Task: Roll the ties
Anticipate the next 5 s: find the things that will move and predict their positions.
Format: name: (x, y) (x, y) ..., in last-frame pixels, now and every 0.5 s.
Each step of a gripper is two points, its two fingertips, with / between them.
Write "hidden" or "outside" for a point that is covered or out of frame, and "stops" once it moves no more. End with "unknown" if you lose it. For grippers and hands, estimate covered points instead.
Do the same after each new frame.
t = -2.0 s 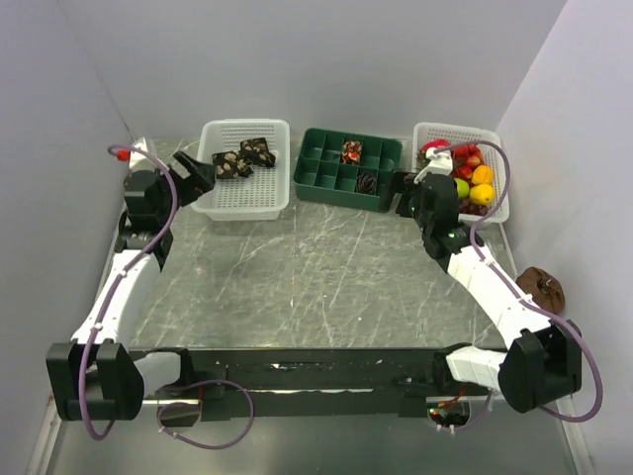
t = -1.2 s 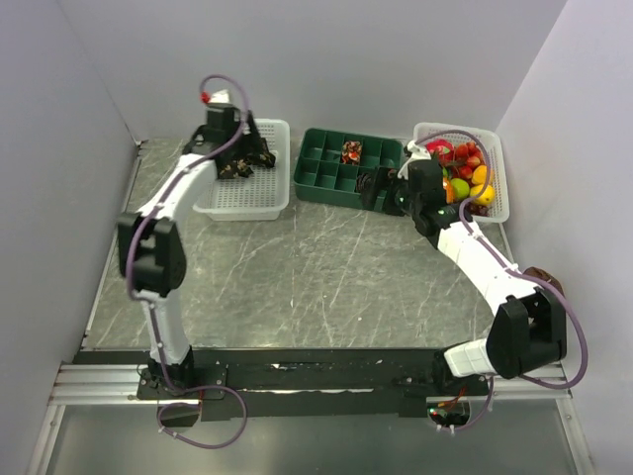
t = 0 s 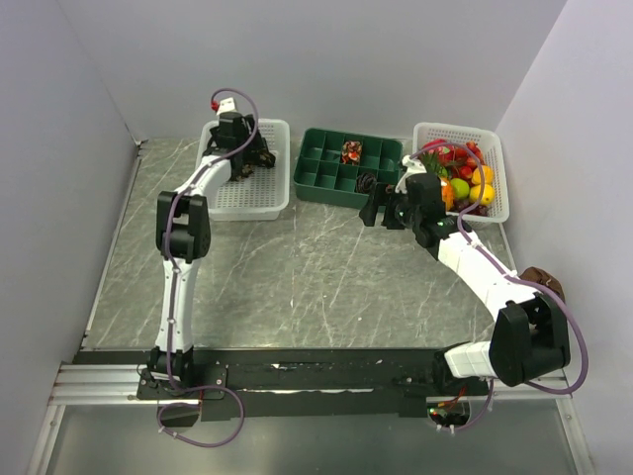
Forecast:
dark floral tie: (243, 161) (245, 161) (245, 161) (245, 161) (245, 149) (361, 158) (360, 213) (347, 287) (362, 248) (387, 232) (369, 242)
robot's left gripper: (237, 148)/(259, 140) (249, 155)/(261, 150) (249, 161)/(269, 154) (261, 158)/(261, 158) (275, 87)/(275, 87) (387, 30)/(387, 30) (310, 76)/(310, 76) (249, 185)/(249, 185) (360, 123)/(360, 123) (379, 130)/(379, 130) (318, 183)/(318, 183)
robot's right gripper: (362, 213)/(390, 215) (362, 214)/(390, 216) (362, 215)/(391, 217) (361, 216)/(390, 218) (366, 211)/(395, 212) (412, 190)/(446, 195) (424, 197)/(458, 204) (392, 233)/(423, 237) (411, 219)/(443, 224) (426, 219)/(462, 221) (395, 224)/(426, 215)

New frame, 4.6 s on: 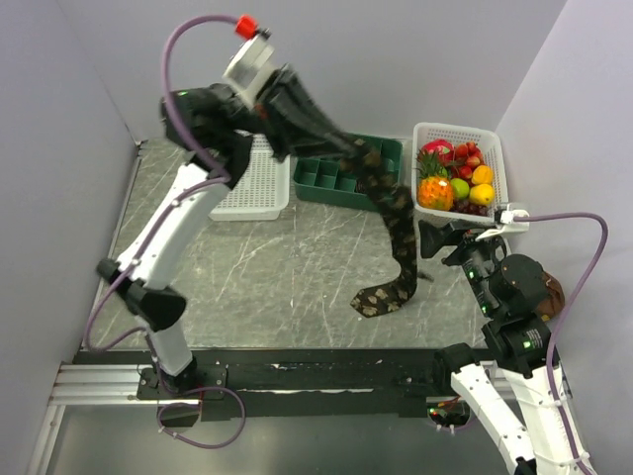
dark floral tie: (394, 233) (362, 244) (341, 252) (339, 251) (340, 250) (330, 259) (318, 263) (316, 260) (314, 256) (314, 253) (313, 239)
robot's left gripper: (355, 148)/(355, 148) (321, 175)/(321, 175) (316, 160)/(316, 160) (311, 153)/(311, 153) (300, 167)/(300, 167) (285, 187)/(285, 187) (281, 168)/(281, 168) (284, 167)/(284, 167) (278, 154)/(278, 154) (279, 156)/(279, 156) (279, 159)/(279, 159)
robot's right gripper: (423, 219)/(459, 219) (384, 225)/(413, 215) (338, 224)/(366, 215) (332, 212)/(338, 211) (341, 185)/(361, 182) (337, 180)/(364, 174) (351, 187)/(381, 174) (303, 210)/(329, 195) (317, 199)/(345, 183) (296, 200)/(323, 187) (292, 187)/(321, 177)

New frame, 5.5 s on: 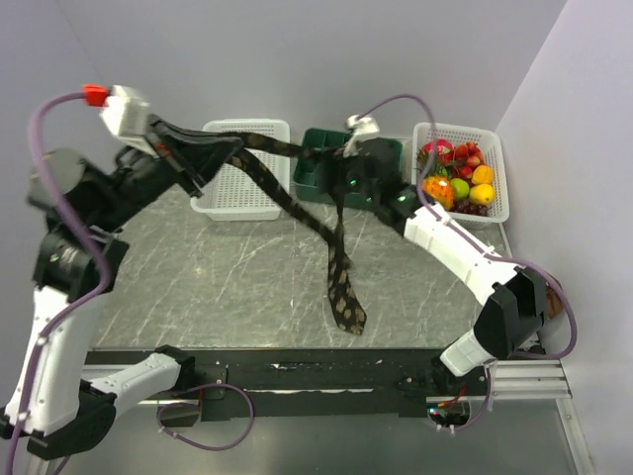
dark floral tie: (312, 215) (307, 174) (308, 202) (310, 248) (309, 246) (314, 223) (319, 179) (287, 191) (290, 177) (280, 157) (308, 134)
robot's left gripper: (239, 137)/(239, 137) (215, 143)/(215, 143) (223, 145)/(223, 145) (228, 207)/(228, 207) (225, 225)/(225, 225) (256, 143)/(256, 143) (273, 56)/(273, 56) (279, 55)/(279, 55) (276, 65)/(276, 65) (225, 74)/(225, 74) (211, 93)/(211, 93)
robot's right gripper: (316, 173)/(347, 168) (369, 173)/(400, 175) (355, 184)/(383, 179) (334, 225)/(359, 217) (328, 241)/(353, 234) (356, 196)/(387, 188) (351, 219)/(365, 208) (301, 239)/(301, 239) (254, 226)/(254, 226) (277, 190)/(277, 190) (377, 161)/(377, 161)

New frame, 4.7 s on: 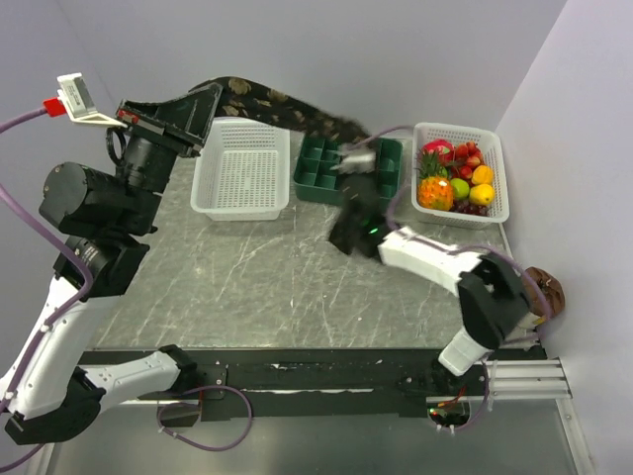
dark floral tie: (300, 116) (316, 150) (289, 226) (285, 232) (283, 235) (280, 239) (287, 253) (286, 259) stops
robot's left gripper: (216, 82)/(216, 82) (191, 121)/(191, 121) (180, 204)/(180, 204) (164, 210)/(164, 210) (168, 204)/(168, 204) (164, 200)/(164, 200) (151, 228)/(151, 228) (150, 257)/(150, 257) stops
robot's right gripper: (353, 164)/(353, 164) (381, 173)/(381, 173) (333, 227)/(334, 226) (333, 234)/(336, 233) (328, 237)/(329, 236) (336, 236)/(337, 236) (350, 256)/(350, 256) (324, 227)/(343, 221) (309, 222)/(327, 220) (311, 216)/(322, 214) (320, 222)/(320, 222)

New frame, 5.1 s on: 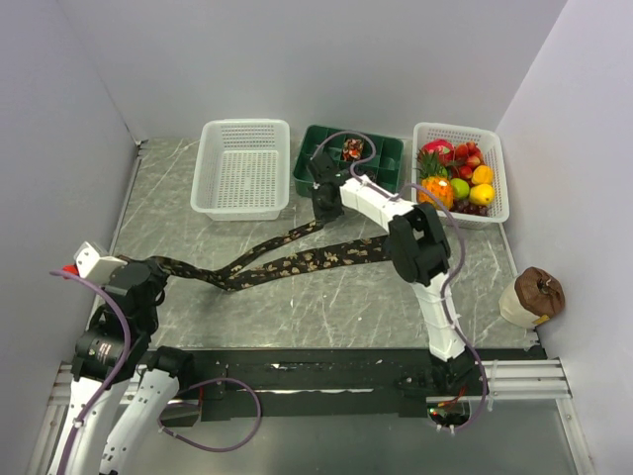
robot's left gripper: (152, 260)/(152, 260) (153, 263)/(153, 263) (154, 261)/(154, 261) (154, 261)/(154, 261) (154, 262)/(154, 262) (158, 262)/(158, 262) (163, 264)/(163, 264) (152, 281)/(167, 256) (155, 279)/(173, 250) (167, 269)/(187, 242) (169, 266)/(191, 241)
robot's right gripper: (322, 223)/(322, 223) (320, 201)/(338, 199) (306, 227)/(326, 224) (306, 223)/(322, 221) (316, 227)/(316, 227) (340, 186)/(340, 186) (390, 228)/(390, 228) (388, 234)/(388, 234) (387, 239)/(387, 239) (395, 244)/(395, 244) (385, 238)/(412, 245)

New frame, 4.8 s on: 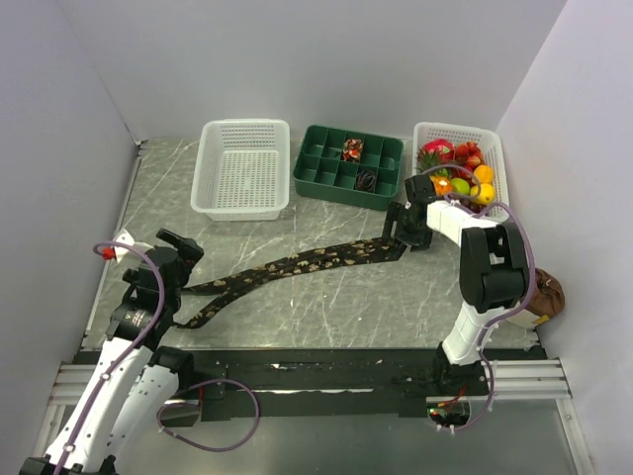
dark floral tie: (290, 267) (290, 267) (290, 267) (290, 267) (291, 268) (292, 268) (292, 268) (307, 264) (317, 261) stops
robot's left gripper: (169, 267)/(190, 241) (173, 264)/(196, 239) (200, 252)/(228, 235) (207, 235)/(236, 221) (198, 258)/(229, 245) (197, 277)/(225, 262) (184, 265)/(211, 246) (182, 261)/(209, 242) (185, 269)/(211, 250) (184, 279)/(208, 263) (186, 280)/(210, 267)
robot's right gripper: (386, 241)/(412, 249) (368, 219)/(374, 219) (364, 248)/(364, 248) (365, 248)/(365, 248) (366, 250)/(366, 250) (284, 250)/(284, 250) (250, 269)/(250, 269) (278, 267)/(278, 267) (293, 257)/(293, 257) (283, 241)/(283, 241) (274, 242)/(274, 242)

